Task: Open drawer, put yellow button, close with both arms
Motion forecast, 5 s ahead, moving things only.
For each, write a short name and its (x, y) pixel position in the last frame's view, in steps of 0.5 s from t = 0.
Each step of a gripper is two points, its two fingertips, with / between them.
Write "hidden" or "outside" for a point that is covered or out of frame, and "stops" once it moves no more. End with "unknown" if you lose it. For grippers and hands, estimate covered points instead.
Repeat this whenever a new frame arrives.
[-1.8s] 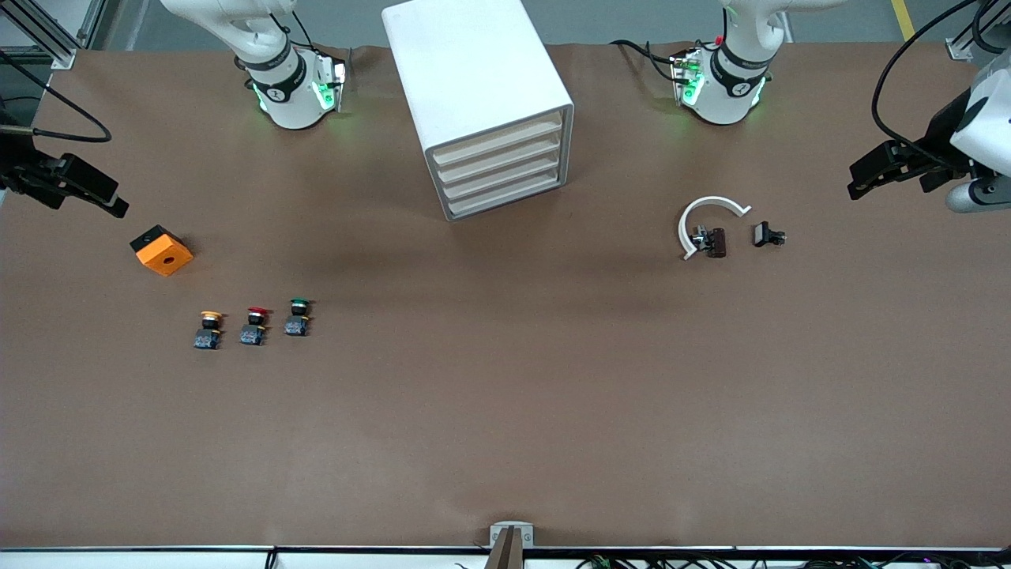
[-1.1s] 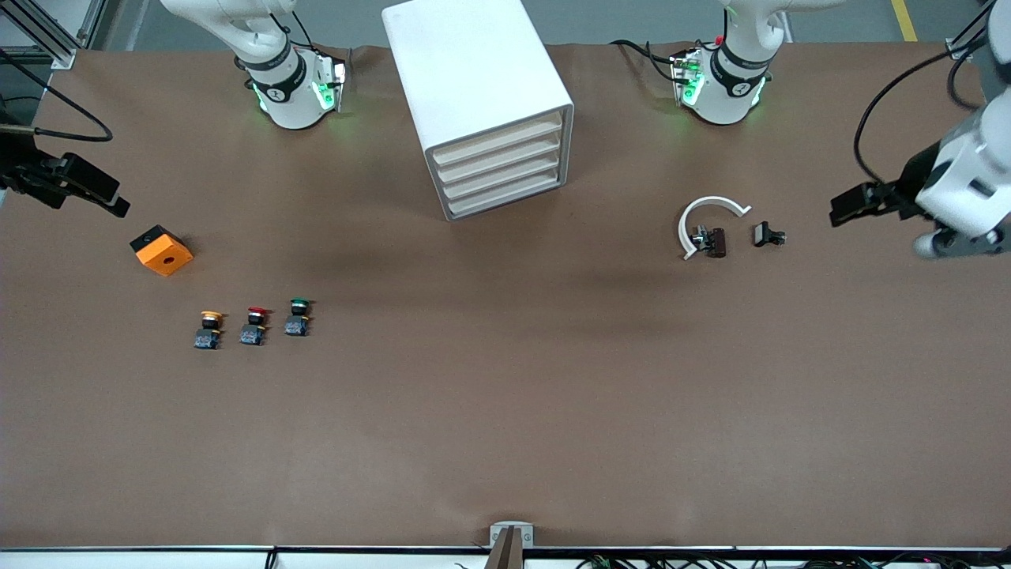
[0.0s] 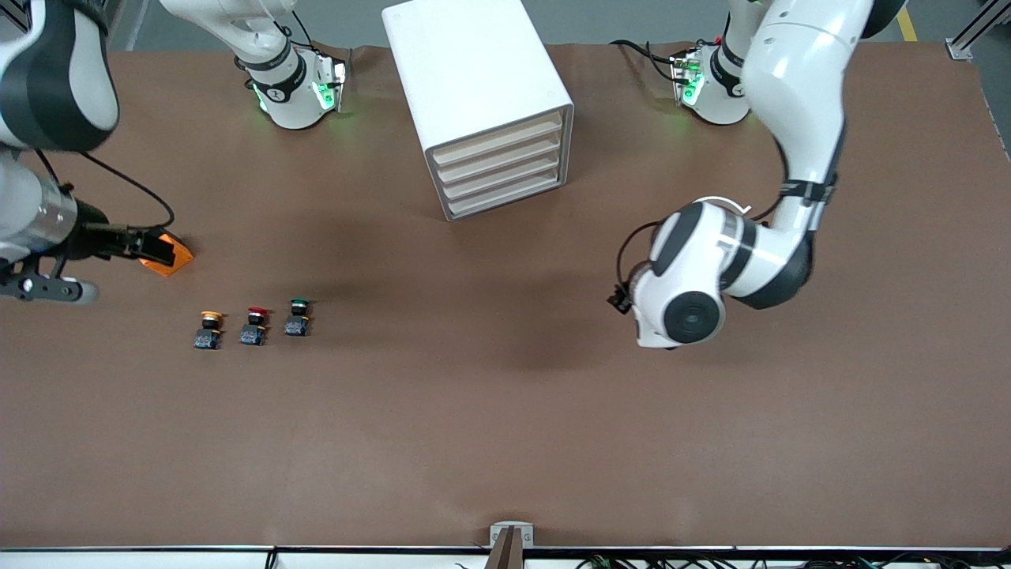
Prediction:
yellow push button: (208, 330) (208, 330) (208, 330) (208, 330) (208, 330) (206, 331) (198, 328) (208, 303) (245, 256) (282, 210) (404, 163)
white cabinet drawer: (480, 79) (480, 79) (480, 79) (480, 79) (480, 79) (480, 79) (480, 79) (485, 95) (497, 130) (508, 166) (509, 169)
robot's left gripper: (619, 286)/(651, 253) (574, 266)/(585, 223) (540, 218)/(544, 176) (520, 193)/(518, 163) (511, 187)/(509, 161) (503, 169)/(501, 145) (500, 154)/(499, 136) (500, 146)/(499, 141) (509, 185)/(508, 180) (522, 220)/(520, 212) (541, 261)/(534, 225)
robot's right gripper: (112, 256)/(169, 261) (130, 299)/(179, 301) (151, 326)/(196, 326) (168, 338)/(211, 336) (177, 341)/(219, 339) (194, 341)/(212, 340) (190, 344)/(208, 343) (173, 320)/(193, 320) (189, 274)/(212, 277) (260, 216)/(282, 226) (389, 169)/(405, 186)

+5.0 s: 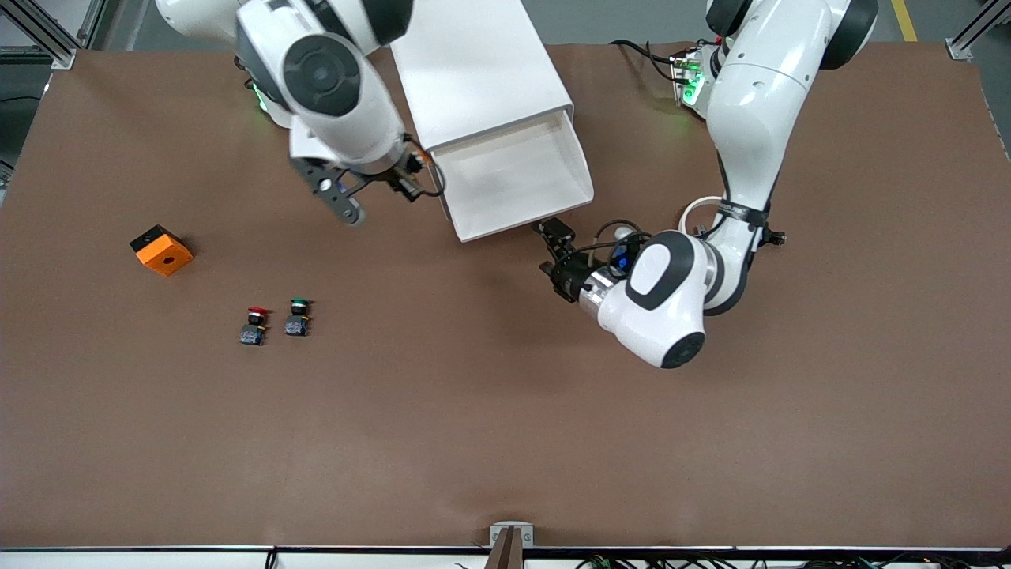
yellow push button: (408, 161) (487, 176) (502, 186) (514, 191) (515, 191) (515, 191) (515, 191) (505, 164) hidden hidden hidden
white cabinet drawer: (509, 169) (509, 169) (509, 169) (509, 169) (509, 169) (509, 169) (509, 169) (500, 141) (487, 100) (480, 79) (480, 79)
robot's left gripper: (542, 263)/(535, 226) (581, 309)/(583, 263) (593, 340)/(607, 292) (588, 340)/(617, 302) (562, 309)/(602, 282) (549, 282)/(592, 264) (521, 238)/(566, 227) (499, 207)/(544, 200) (478, 173)/(522, 168) (472, 163)/(515, 157) (514, 240)/(559, 225)
robot's right gripper: (392, 168)/(408, 186) (467, 175)/(478, 194) (484, 186)/(492, 204) (499, 186)/(507, 205) (497, 176)/(514, 211) (442, 135)/(470, 180) (296, 121)/(345, 157) (159, 132)/(215, 154) (92, 151)/(151, 164) (106, 171)/(162, 180) (109, 167)/(166, 172)

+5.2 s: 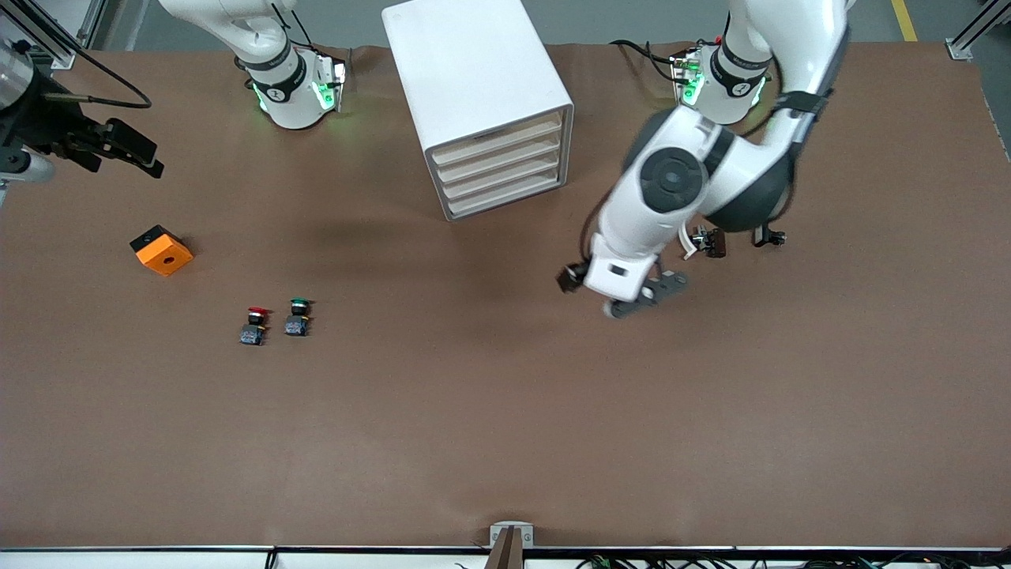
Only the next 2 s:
robot's left gripper: (571, 287)/(615, 267) (676, 332)/(723, 310) (794, 307)/(844, 284) (860, 229)/(925, 218) (853, 173)/(919, 168)
robot's right gripper: (101, 167)/(159, 172) (70, 168)/(132, 172) (58, 171)/(121, 176) stops

